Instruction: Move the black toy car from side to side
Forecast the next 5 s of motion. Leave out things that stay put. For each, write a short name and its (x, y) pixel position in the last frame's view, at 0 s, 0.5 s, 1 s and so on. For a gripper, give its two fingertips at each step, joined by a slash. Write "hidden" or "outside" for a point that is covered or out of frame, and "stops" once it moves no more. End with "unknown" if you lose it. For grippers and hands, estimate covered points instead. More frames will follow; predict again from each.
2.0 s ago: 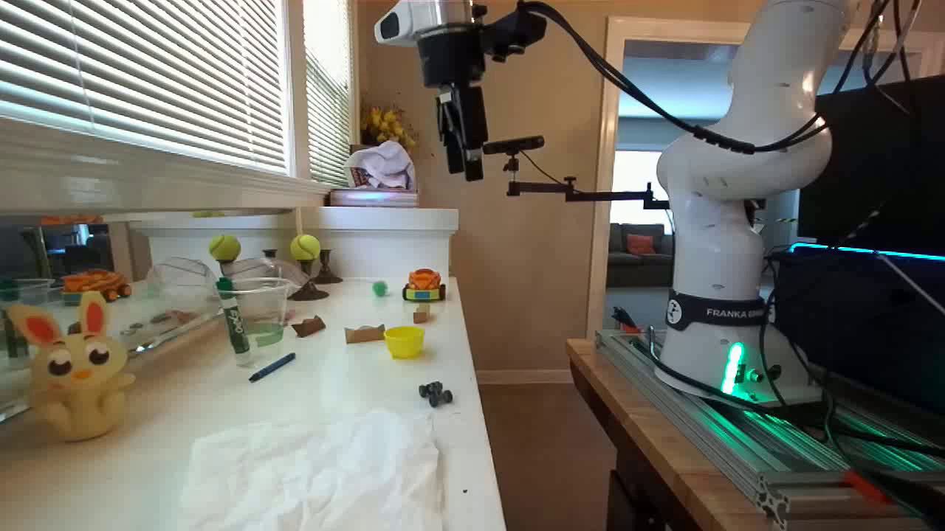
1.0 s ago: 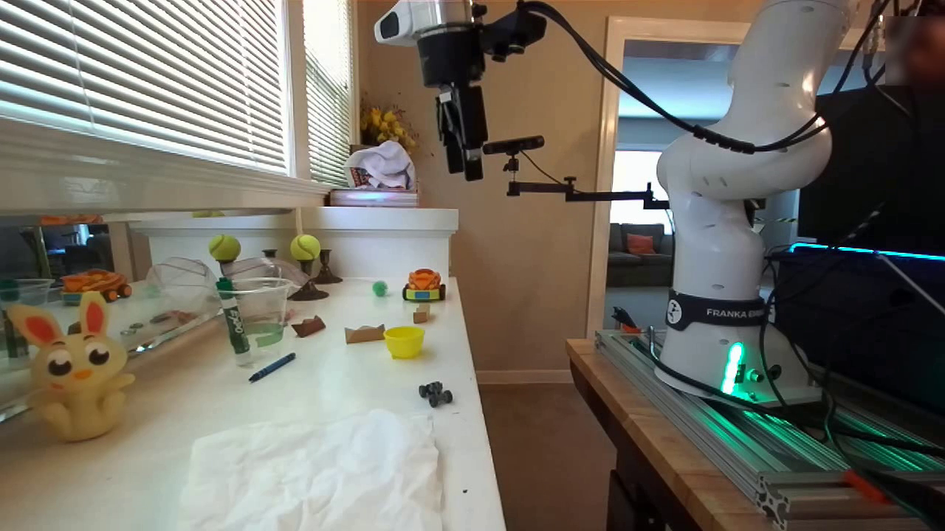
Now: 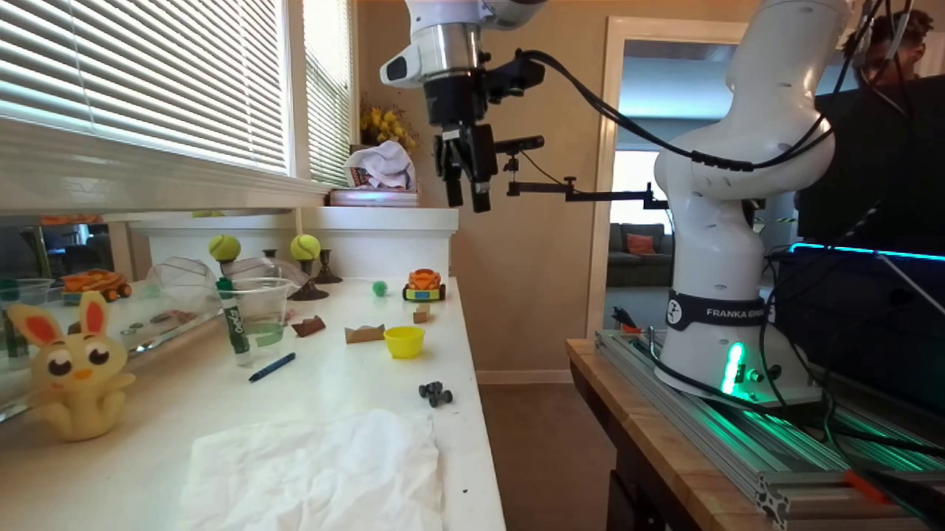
gripper: (456, 206)/(479, 212) (433, 205)/(462, 212) (417, 221)/(466, 226) (421, 231)/(477, 234) (417, 243)/(487, 248) (445, 279)/(520, 281) stops

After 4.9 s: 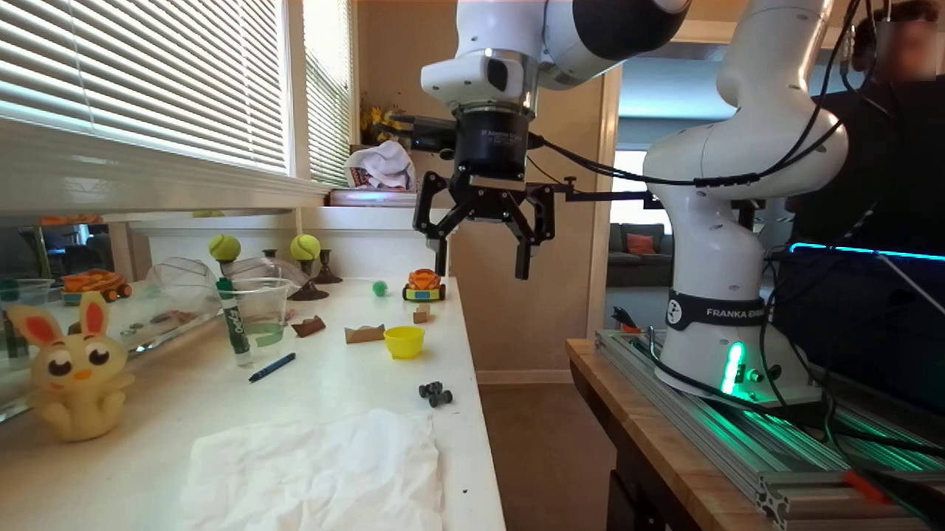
gripper: (442, 275)/(516, 278) (442, 275)/(516, 278) (442, 275)/(516, 278) (442, 275)/(516, 278) (442, 275)/(516, 278) (442, 275)/(516, 278) (441, 275)/(515, 278) (417, 278)/(492, 285) (411, 322)/(487, 322) (423, 358)/(492, 347) (395, 366)/(466, 359)

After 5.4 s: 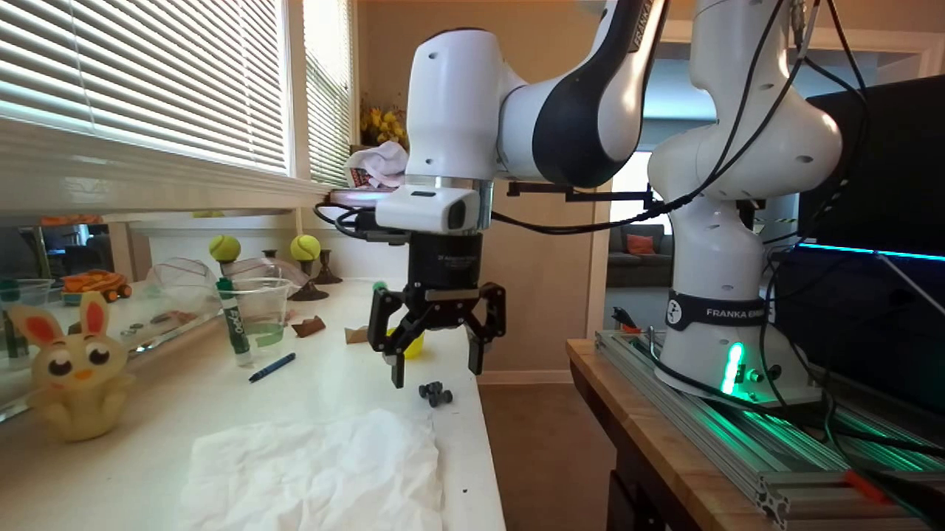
black toy car: (436, 394) (435, 394) (435, 394) (434, 394) (431, 389) (428, 385) (428, 376) (429, 362) stops
gripper: (400, 383)/(471, 371) (409, 389)/(460, 379) (423, 388)/(441, 385) (425, 386)/(438, 384) (423, 385)/(436, 383) (418, 377)/(430, 376) (420, 369)/(432, 369) (423, 356)/(434, 356) (423, 354)/(433, 355) (422, 363)/(434, 364) (422, 374)/(434, 375)

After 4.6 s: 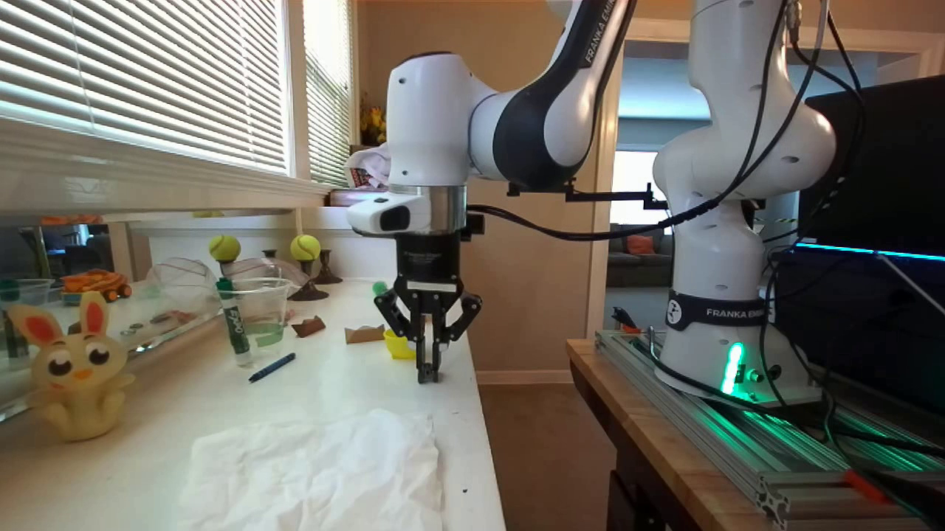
black toy car: (428, 373) (427, 366) (425, 358) (425, 355) (433, 366) (433, 373) (429, 377) (425, 381) (339, 464) (272, 530) (272, 530)
gripper: (422, 365)/(434, 366) (420, 376)/(433, 377) (405, 373)/(418, 375) (423, 345)/(434, 346) (431, 357)/(442, 358) (428, 365)/(440, 366) (423, 370)/(435, 371) (415, 372)/(434, 374) (396, 368)/(451, 374) (390, 364)/(458, 371) (397, 327)/(461, 333)

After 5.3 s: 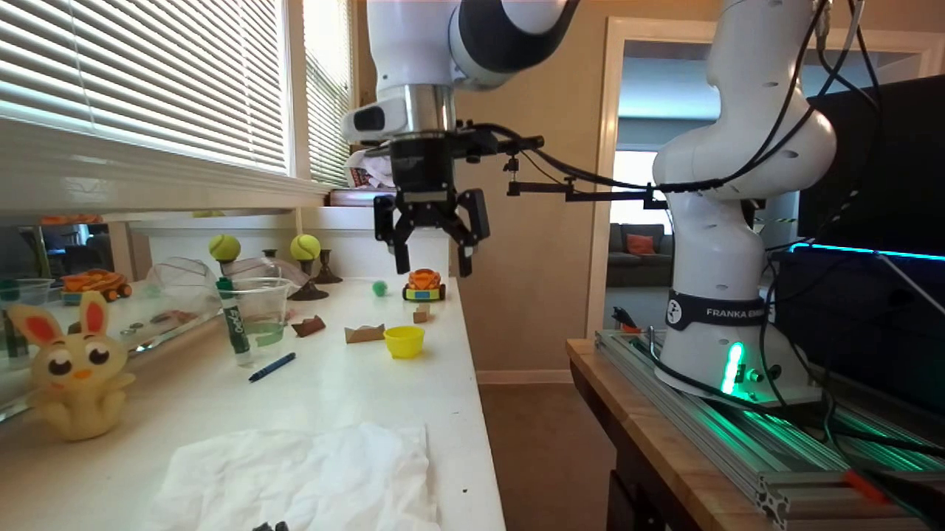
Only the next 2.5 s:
gripper: (406, 272)/(462, 275) (415, 225)/(468, 226) (426, 236)/(467, 236) (423, 228)/(443, 227) (423, 224)/(429, 224) (428, 225)/(432, 226)

